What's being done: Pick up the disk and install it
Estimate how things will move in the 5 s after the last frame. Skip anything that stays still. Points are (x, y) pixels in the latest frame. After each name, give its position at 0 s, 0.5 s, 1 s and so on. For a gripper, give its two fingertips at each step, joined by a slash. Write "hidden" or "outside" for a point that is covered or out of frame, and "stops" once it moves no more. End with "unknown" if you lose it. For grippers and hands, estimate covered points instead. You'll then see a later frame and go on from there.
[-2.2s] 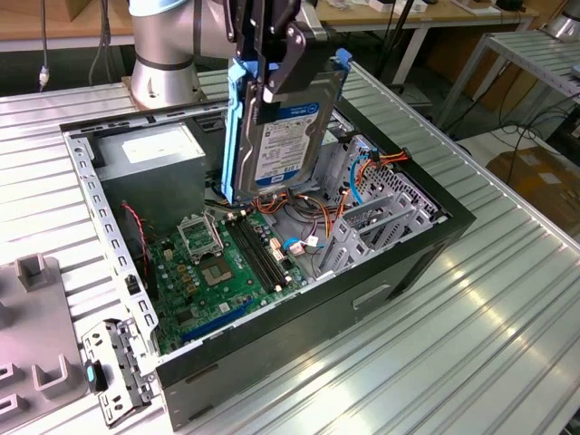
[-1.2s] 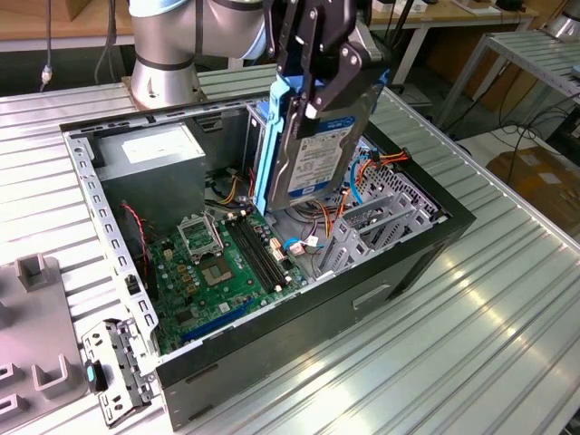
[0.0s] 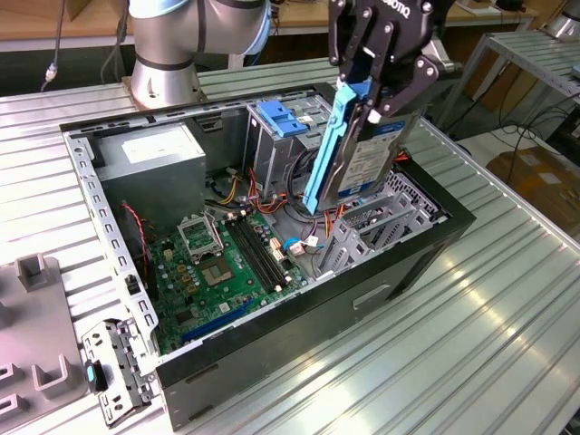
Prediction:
hard drive in blue caddy: (363, 144) (375, 148) (384, 152) (387, 155) (391, 158) (394, 161) (396, 164) (396, 166) (396, 168) (394, 172) (393, 176)
gripper: (349, 118)/(365, 135) (364, 118)/(381, 134) (375, 124)/(392, 140) (387, 126)/(404, 141) (388, 135)/(404, 150) (388, 138)/(405, 153) (387, 141)/(403, 157) (386, 144)/(403, 159) (386, 145)/(403, 161) (385, 150)/(401, 166) (384, 154)/(400, 169)

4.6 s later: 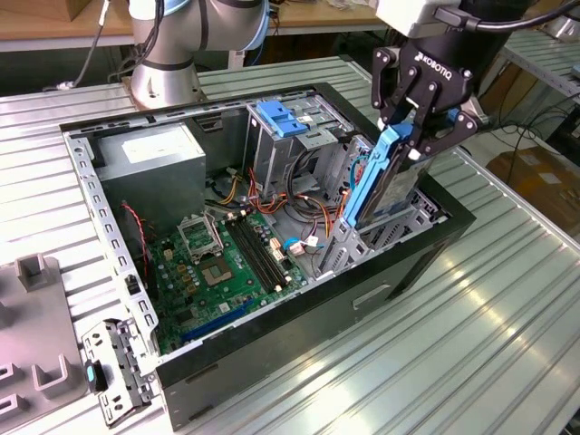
hard drive in blue caddy: (394, 172) (393, 177) (390, 182) (387, 187) (385, 192) (382, 198) (379, 203) (376, 207) (371, 217) (365, 229) (365, 229)
gripper: (385, 151)/(401, 166) (384, 155)/(400, 170) (382, 160)/(398, 176) (379, 167)/(395, 183) (377, 173)/(392, 188) (375, 179)/(390, 194) (373, 185)/(387, 201) (370, 190)/(385, 206) stops

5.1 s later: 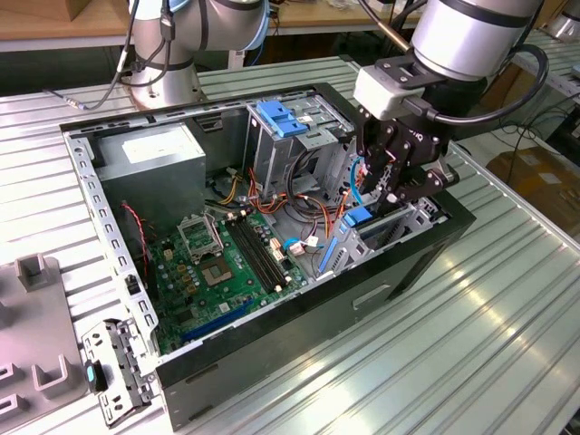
gripper: (370, 192)/(384, 206) (370, 192)/(384, 207) (370, 193)/(383, 207) (369, 195)/(383, 209) (369, 195)/(382, 210) (372, 194)/(386, 208) (390, 187)/(404, 200) (403, 182)/(417, 195) (405, 179)/(420, 191) (407, 174)/(423, 186) (409, 169)/(424, 181)

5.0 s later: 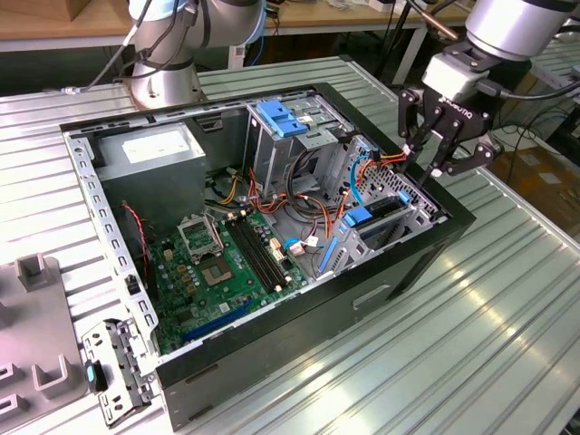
gripper: (409, 169)/(424, 181) (411, 164)/(426, 175) (409, 153)/(424, 164) (407, 148)/(422, 158) (407, 149)/(422, 158) (407, 147)/(423, 156) (407, 148)/(423, 156) (405, 150)/(422, 157) stops

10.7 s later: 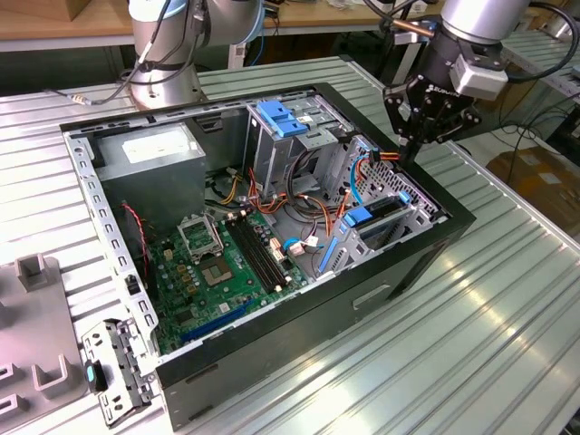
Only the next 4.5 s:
gripper: (405, 155)/(409, 156) (403, 156)/(408, 157) (401, 157)/(406, 158) (401, 157)/(406, 159) (401, 158)/(405, 159) (400, 159)/(405, 160) (400, 159)/(404, 161) (397, 160)/(401, 163) (396, 161)/(401, 163) (391, 163)/(396, 166)

